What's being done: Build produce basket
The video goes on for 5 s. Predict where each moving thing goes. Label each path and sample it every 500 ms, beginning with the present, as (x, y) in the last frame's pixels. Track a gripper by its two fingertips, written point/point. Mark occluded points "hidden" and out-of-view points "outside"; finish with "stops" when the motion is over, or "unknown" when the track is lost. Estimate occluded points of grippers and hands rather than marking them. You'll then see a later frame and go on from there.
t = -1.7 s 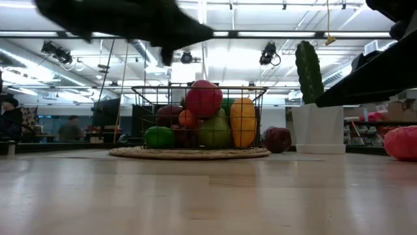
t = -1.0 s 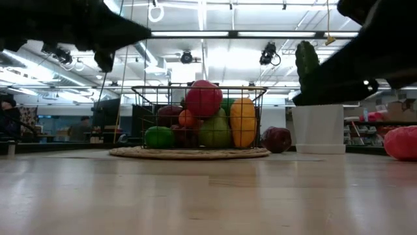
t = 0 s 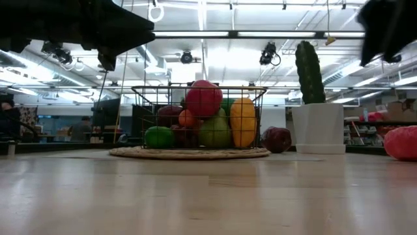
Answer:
robot's right gripper: (383, 61)/(361, 67) outside outside outside outside outside outside outside outside outside (336, 43)/(338, 40)

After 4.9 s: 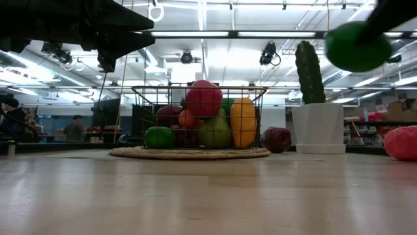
green avocado: (358, 46) (302, 54) (249, 57) (211, 47) (195, 33) (180, 72) (165, 112) stops
robot's right gripper: (358, 45)/(355, 44) (291, 54)/(300, 43) (246, 61)/(251, 49) (208, 45)/(218, 43) (191, 23)/(202, 34) (187, 11)/(199, 26) (215, 61)/(222, 69) (241, 50)/(245, 61) (280, 36)/(281, 51) (336, 40)/(332, 54) (386, 55)/(373, 66)

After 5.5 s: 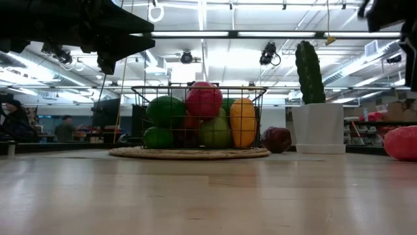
ridged pink-red fruit: (407, 144) (407, 144) (407, 144) (407, 144) (407, 144) (404, 143) (400, 142) (398, 142) (388, 128) (325, 95) (251, 57)
robot's right gripper: outside/(412, 86) outside outside/(416, 107) outside/(412, 116) outside/(413, 127) outside/(405, 130) (416, 149)/(401, 128) (409, 144)/(398, 130) (403, 132)/(393, 119) (327, 83)/(326, 75) (248, 45)/(253, 44)

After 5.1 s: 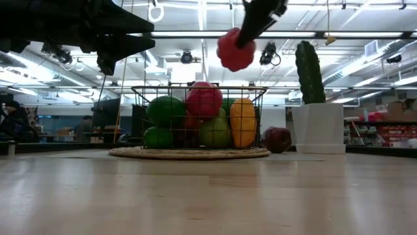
ridged pink-red fruit: (236, 50) (214, 52) (197, 57) (193, 90) (190, 107) (190, 107) (190, 107) (189, 107) (188, 107) (186, 107) (184, 107)
robot's left gripper: (155, 44)/(154, 29) (155, 45)/(153, 30) (154, 48)/(153, 34) (154, 48)/(153, 34) (154, 53)/(153, 40) stops
robot's right gripper: (240, 47)/(245, 45) (198, 38)/(205, 41) (198, 53)/(205, 56) (200, 63)/(210, 66) (235, 72)/(244, 67) (260, 89)/(270, 85) (269, 106)/(283, 105) (264, 118)/(279, 117) (261, 125)/(277, 123) stops

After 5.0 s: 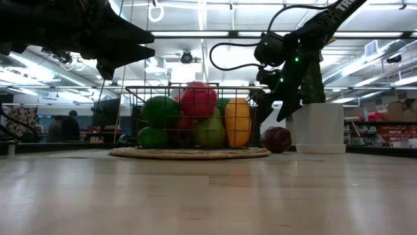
green avocado: (160, 112) (157, 112) (154, 112) (154, 112) (154, 112) (154, 112) (154, 112) (154, 112) (150, 112) stops
ridged pink-red fruit: (184, 107) (182, 107) (180, 108) (180, 108) (180, 108) (180, 108) (180, 108) (180, 108) (177, 113) stops
dark red apple: (276, 140) (276, 140) (274, 140) (270, 140) (273, 140) (287, 140) (281, 139) (282, 139) (282, 139) (282, 139) (279, 139)
wire basket: (194, 117) (189, 117) (186, 117) (186, 117) (186, 117) (186, 117) (186, 117) (186, 117) (182, 117) stops
robot's right gripper: (259, 123)/(277, 122) (257, 127)/(276, 125) (261, 132)/(280, 129) (260, 135)/(278, 130) (260, 129)/(277, 124) (273, 113)/(289, 109) (273, 88)/(288, 92) (272, 96)/(290, 95) (258, 123)/(276, 117) (264, 130)/(279, 121) (267, 134)/(283, 125)

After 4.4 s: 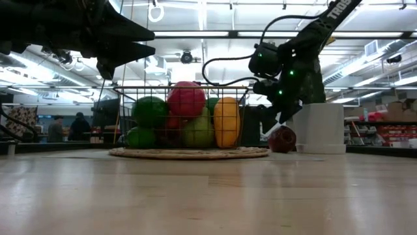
robot's right gripper: (264, 131)/(280, 122) (266, 133)/(282, 124) (279, 148)/(294, 143) (271, 110)/(286, 105) (269, 110)/(284, 102) (278, 135)/(290, 123) (277, 140)/(290, 128) (277, 141)/(290, 129) (272, 136)/(285, 124) (268, 110)/(282, 103) (270, 133)/(286, 124)

